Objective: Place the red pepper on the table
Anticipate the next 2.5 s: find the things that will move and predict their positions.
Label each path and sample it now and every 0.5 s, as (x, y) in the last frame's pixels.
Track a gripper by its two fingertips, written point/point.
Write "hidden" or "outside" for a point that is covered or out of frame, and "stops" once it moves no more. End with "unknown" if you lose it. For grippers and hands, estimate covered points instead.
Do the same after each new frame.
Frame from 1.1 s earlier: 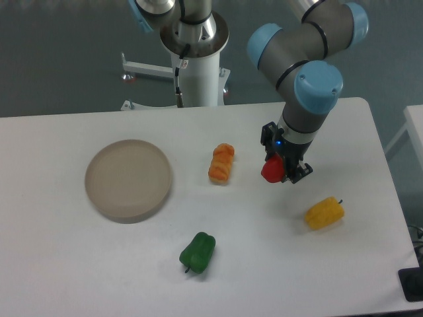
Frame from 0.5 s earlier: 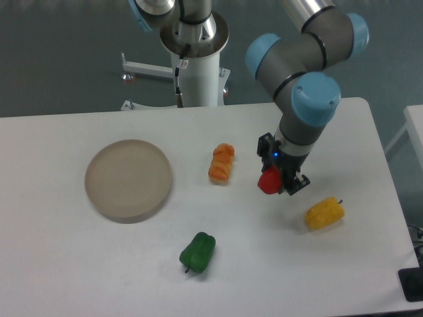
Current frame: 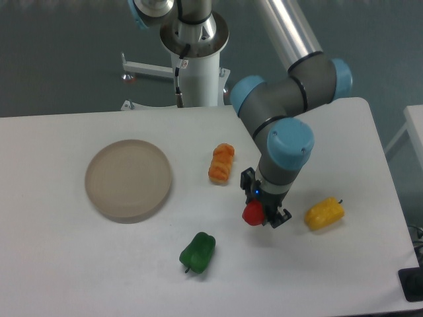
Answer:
red bell pepper: (258, 213) (255, 225) (256, 220) stops
gripper: (259, 213)/(256, 209) (259, 230)/(253, 222) (267, 234)/(247, 205) (285, 197)/(261, 169) (295, 174)/(274, 145) (295, 171)/(274, 142)

